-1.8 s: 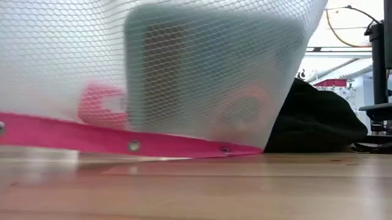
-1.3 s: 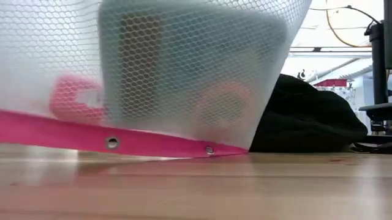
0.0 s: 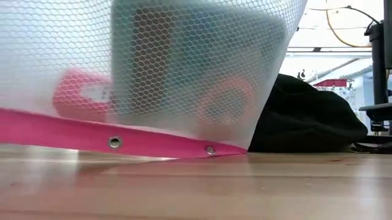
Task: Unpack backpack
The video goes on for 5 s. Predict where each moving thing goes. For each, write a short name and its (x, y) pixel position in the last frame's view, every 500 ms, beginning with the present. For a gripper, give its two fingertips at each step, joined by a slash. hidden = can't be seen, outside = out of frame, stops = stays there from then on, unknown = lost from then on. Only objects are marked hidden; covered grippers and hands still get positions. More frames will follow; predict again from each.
white mesh pouch with pink zipper: (140, 70) (142, 71) (142, 71) (141, 71) (141, 71) (141, 71) (141, 71) (146, 70) (153, 67) (156, 70) (164, 70)
teal calculator: (193, 66) (201, 71) (198, 72) (197, 73) (196, 74) (196, 74) (196, 75) (196, 76) (197, 70) (198, 63) (205, 57)
pink block with white label: (85, 96) (100, 101) (99, 102) (97, 101) (96, 101) (96, 101) (96, 102) (92, 102) (85, 92) (72, 93) (73, 94)
orange ring-shaped item: (227, 101) (232, 106) (230, 107) (228, 107) (227, 108) (227, 108) (227, 109) (227, 115) (226, 113) (235, 110) (245, 109)

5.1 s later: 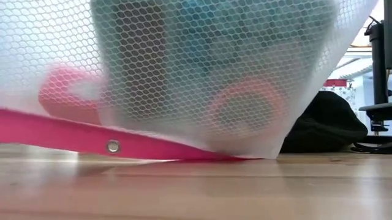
white mesh pouch with pink zipper: (165, 70) (170, 70) (171, 69) (172, 70) (172, 70) (157, 71) (145, 74) (135, 78) (125, 82) (124, 87) (129, 100)
teal calculator: (207, 56) (207, 57) (202, 58) (203, 59) (203, 59) (187, 66) hidden hidden hidden hidden (179, 126)
pink block with white label: (73, 94) (73, 94) (68, 95) (67, 95) (66, 95) (53, 97) hidden hidden hidden hidden hidden
orange ring-shaped item: (247, 109) (244, 113) (239, 117) (239, 118) (239, 118) (225, 120) hidden hidden hidden hidden hidden
right gripper: outside outside outside outside outside outside outside outside (197, 13)/(195, 7) (195, 17)/(192, 11) (194, 22)/(190, 16)

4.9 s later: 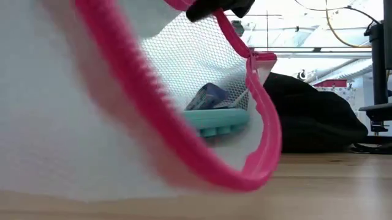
white mesh pouch with pink zipper: (129, 98) (129, 107) (130, 107) (132, 107) (132, 107) (135, 125) (129, 110) (131, 113) (126, 111) (119, 108) (114, 106)
teal calculator: (181, 123) (171, 137) (170, 137) (168, 137) (168, 137) (162, 142) (164, 142) (161, 142) (153, 142) (143, 143) (140, 143)
pink block with white label: hidden hidden hidden hidden hidden hidden (63, 142) (71, 137) (71, 135) (69, 135) (66, 136)
black pen: hidden (183, 118) (181, 118) (179, 118) (179, 119) (175, 120) (176, 120) (176, 120) (169, 121) (160, 123) (157, 124)
dark purple packet: (206, 101) (203, 105) (203, 105) (202, 105) (202, 106) (201, 109) (202, 108) (202, 109) (201, 111) (200, 115) (198, 117)
left gripper: outside outside outside outside outside (167, 66)/(179, 54) (171, 21)/(178, 15) (159, 54)/(166, 49) (143, 58)/(149, 51) (125, 55)/(131, 45) outside
right gripper: (192, 20)/(188, 13) (204, 30)/(200, 24) (204, 30)/(201, 25) (205, 31)/(201, 25) (203, 32)/(199, 26) (209, 43)/(205, 38) (206, 34)/(202, 28) (205, 42)/(201, 36) (198, 43)/(194, 37) (190, 42)/(185, 37) (188, 45)/(183, 39)

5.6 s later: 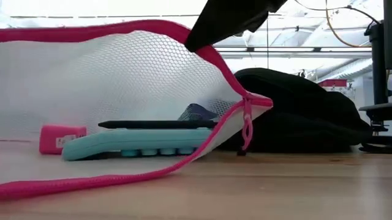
white mesh pouch with pink zipper: (110, 105) (107, 107) (107, 107) (107, 108) (108, 110) (109, 113) (111, 110) (114, 105) (116, 101) (119, 99) (127, 98)
teal calculator: (141, 143) (140, 143) (140, 143) (140, 143) (140, 143) (140, 143) (142, 144) (144, 146) (147, 148) stops
black pen: (157, 125) (156, 125) (156, 125) (156, 125) (156, 125) (156, 125) (161, 126) (166, 126) (171, 127) (171, 127) (175, 127)
dark purple packet: (196, 119) (190, 120) (190, 120) (190, 120) (190, 120) (190, 120) (197, 121) (205, 122) (213, 122) (213, 122) (217, 123)
left gripper: outside outside (85, 30)/(92, 25) outside outside (56, 94)/(81, 61) outside outside outside outside outside
right gripper: (191, 50)/(186, 45) (187, 58)/(183, 53) (188, 59)/(184, 54) (189, 60)/(185, 55) (191, 63)/(187, 57) (191, 65)/(187, 60) outside outside outside (175, 71)/(170, 63) (191, 82)/(186, 74)

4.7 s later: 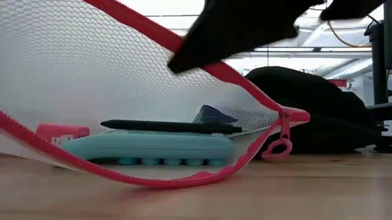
white mesh pouch with pink zipper: (119, 98) (132, 98) (184, 98) (187, 89) (188, 92) (189, 95) (190, 97) (190, 96) (188, 87) (181, 79) (181, 79)
teal calculator: (146, 149) (150, 150) (205, 137) (123, 119) (131, 133) (140, 148) (149, 159) (161, 157) (167, 147) (160, 137) (159, 135)
pink block with white label: (62, 139) (64, 139) (9, 147) hidden hidden hidden hidden hidden hidden hidden hidden
black pen: (171, 127) (178, 127) (236, 92) hidden hidden hidden (99, 123) (104, 127) hidden hidden hidden
dark purple packet: (213, 122) (219, 123) (322, 73) (239, 86) hidden hidden hidden hidden (273, 119) (263, 105) (260, 104)
left gripper: outside outside outside outside outside outside (137, 21)/(143, 18) (139, 18)/(145, 14) (147, 18)/(153, 14) outside (58, 65)/(66, 59)
right gripper: (175, 71)/(170, 63) (202, 89)/(197, 81) outside outside outside outside outside outside (281, 18)/(276, 9) outside outside

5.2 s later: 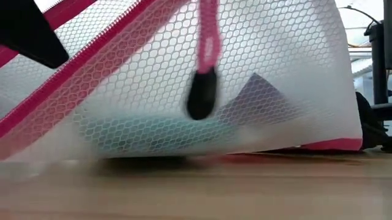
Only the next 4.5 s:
white mesh pouch with pink zipper: (181, 78) (184, 79) (193, 78) (201, 81) (205, 86) (205, 89) (205, 89) (206, 88) stops
teal calculator: (158, 134) (159, 139) (168, 136) (180, 140) (196, 149) (197, 154) (197, 154) (199, 152) (200, 151) (201, 150)
black pen: hidden hidden hidden hidden (119, 125) (135, 131) (150, 125) (137, 129) (124, 133) (113, 136)
dark purple packet: (258, 104) (260, 109) (266, 109) (273, 111) (287, 120) (290, 122) stops
left gripper: (58, 65)/(66, 59) (107, 76)/(126, 64) (119, 115)/(134, 107) (123, 131)/(135, 122) (110, 105)/(118, 98) (78, 43)/(86, 37) (75, 92)/(98, 70) (91, 104)/(111, 86) (107, 117)/(124, 102) (119, 127)/(135, 115)
right gripper: outside outside outside outside (294, 7)/(288, 1) (300, 18)/(293, 10) (301, 18)/(293, 10) (302, 19)/(294, 11) stops

